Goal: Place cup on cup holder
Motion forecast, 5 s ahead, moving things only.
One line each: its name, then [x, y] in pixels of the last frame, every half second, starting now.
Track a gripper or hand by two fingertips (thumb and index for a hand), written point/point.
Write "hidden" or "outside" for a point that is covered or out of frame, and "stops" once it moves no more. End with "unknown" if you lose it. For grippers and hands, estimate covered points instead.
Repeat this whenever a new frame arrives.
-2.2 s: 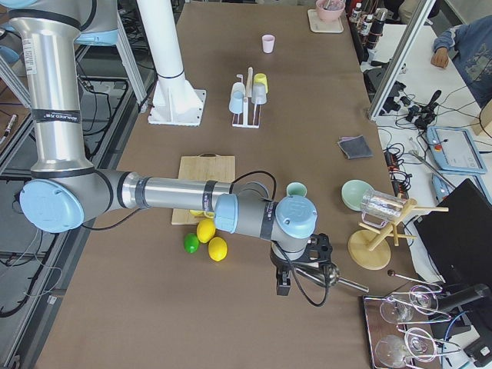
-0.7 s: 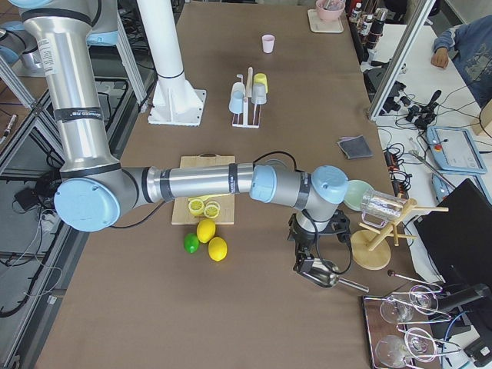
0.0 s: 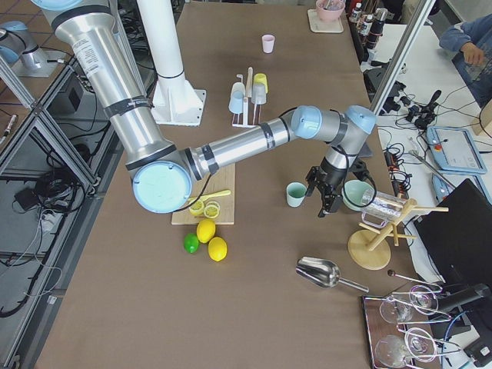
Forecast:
person's hand: [482, 58]/[478, 64] [490, 53]/[490, 57] [490, 55]/[490, 59] [490, 57]/[490, 62] [489, 60]/[490, 65] [489, 64]/[490, 69] [488, 66]/[490, 71] stops
robot's left gripper: outside/[273, 2] outside/[273, 2] outside/[275, 1] outside/[283, 1] [291, 7]/[287, 16] [287, 24]/[281, 33] [284, 39]/[278, 47] [279, 44]/[274, 52] [276, 45]/[272, 52] [273, 45]/[269, 52] [270, 46]/[266, 53]
robot's right gripper: [307, 197]/[320, 217] [315, 171]/[330, 185] [311, 163]/[327, 174] [300, 170]/[318, 180] [293, 177]/[313, 185] [291, 180]/[311, 187] [291, 183]/[311, 188] [289, 185]/[309, 191] [285, 189]/[306, 195] [284, 192]/[305, 197] [282, 195]/[302, 200]

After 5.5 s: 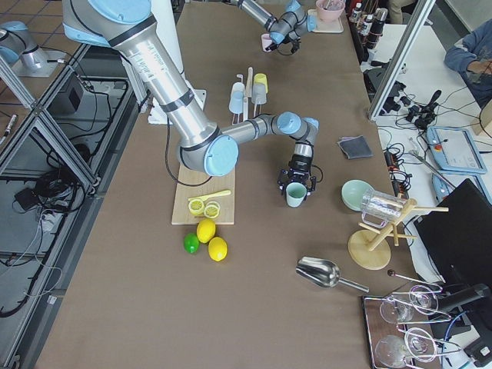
mint green cup: [296, 194] [293, 196] [292, 196] [291, 197] [291, 199] [292, 198] [295, 190] [298, 176] [300, 151] [302, 130] [301, 116]
pink cup: [268, 43] [268, 35] [271, 25] [276, 16] [285, 18] [288, 20] [283, 20] [272, 27] [253, 44] [241, 58] [241, 63]
person's hand: [484, 66]/[489, 72] [486, 60]/[490, 65] [487, 52]/[490, 57] [488, 45]/[490, 50] [489, 41]/[490, 46] [490, 39]/[490, 44] [490, 42]/[490, 46] stops
robot's left gripper: [268, 47]/[265, 52] [268, 41]/[265, 46] [274, 30]/[270, 34] [278, 21]/[272, 25] [291, 22]/[283, 25] [301, 22]/[292, 24] [298, 18]/[288, 19] [277, 32]/[266, 30] [254, 49]/[242, 48] [248, 58]/[236, 58] [250, 63]/[238, 64]
robot's right gripper: [282, 196]/[303, 201] [279, 200]/[300, 204] [279, 201]/[299, 205] [278, 203]/[298, 207] [278, 206]/[296, 209] [282, 207]/[298, 210] [288, 203]/[305, 206] [289, 179]/[306, 182] [293, 149]/[310, 153] [297, 127]/[313, 132] [304, 103]/[318, 111]

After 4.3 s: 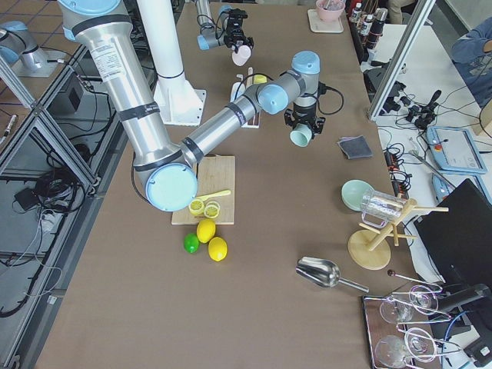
mint green cup: [301, 135] [302, 121] [301, 107] [299, 94] [291, 89] [282, 86] [273, 84] [269, 84] [266, 85] [263, 90] [261, 99]
pink cup: [241, 55] [240, 62] [241, 64] [243, 66] hidden hidden hidden hidden hidden hidden hidden
robot's left gripper: [250, 55]/[237, 55] [249, 62]/[236, 62] [250, 64]/[238, 65] [250, 65]/[238, 67] [250, 68]/[238, 69] [250, 70]/[238, 71] [253, 64]/[237, 68] [253, 62]/[237, 66] [261, 57]/[246, 62] [278, 57]/[263, 62] [286, 60]/[273, 65]
robot's right gripper: [296, 133]/[312, 138] [301, 113]/[315, 120] [304, 90]/[317, 100] [298, 88]/[310, 98] [289, 79]/[300, 87] [279, 80]/[289, 88] [271, 80]/[280, 88] [267, 81]/[276, 89] [265, 82]/[274, 90] [263, 83]/[272, 91] [260, 82]/[271, 93]

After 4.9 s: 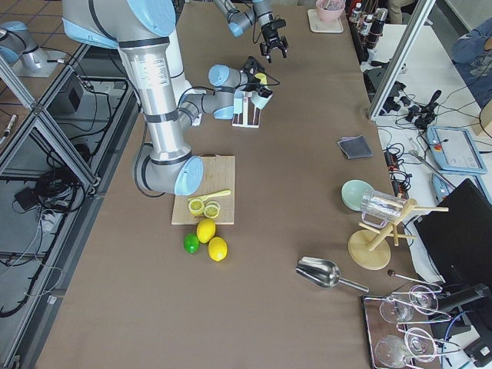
person's hand: [490, 43]/[490, 48] [490, 49]/[490, 55] [490, 53]/[490, 58] [489, 53]/[490, 58] [489, 54]/[490, 59] [477, 57]/[477, 62] [460, 61]/[457, 67] [457, 60]/[453, 64] [457, 57]/[451, 60] [459, 54]/[450, 55] [458, 53]/[447, 53]
robot's left gripper: [284, 60]/[270, 65] [287, 56]/[277, 61] [287, 40]/[280, 47] [284, 11]/[283, 20] outside/[279, 7] outside/[268, 3] outside/[270, 3] stops
robot's right gripper: [261, 82]/[271, 93] [260, 81]/[271, 93] [259, 76]/[270, 88] [271, 83]/[284, 94] [272, 123]/[281, 139] [273, 192]/[271, 212] [257, 253]/[251, 279] [263, 262]/[257, 289] [267, 260]/[262, 288] stops

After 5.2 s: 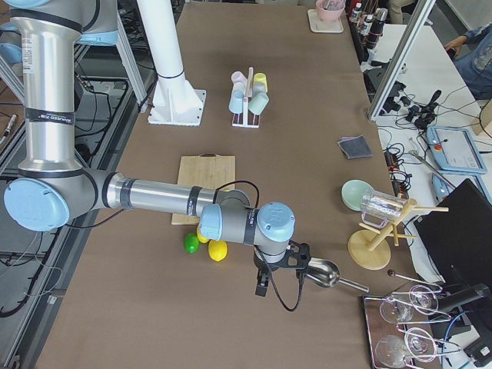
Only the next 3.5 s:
person's hand: [457, 52]/[447, 52] [460, 54]/[450, 55] [463, 55]/[454, 58] [465, 56]/[457, 61] stops

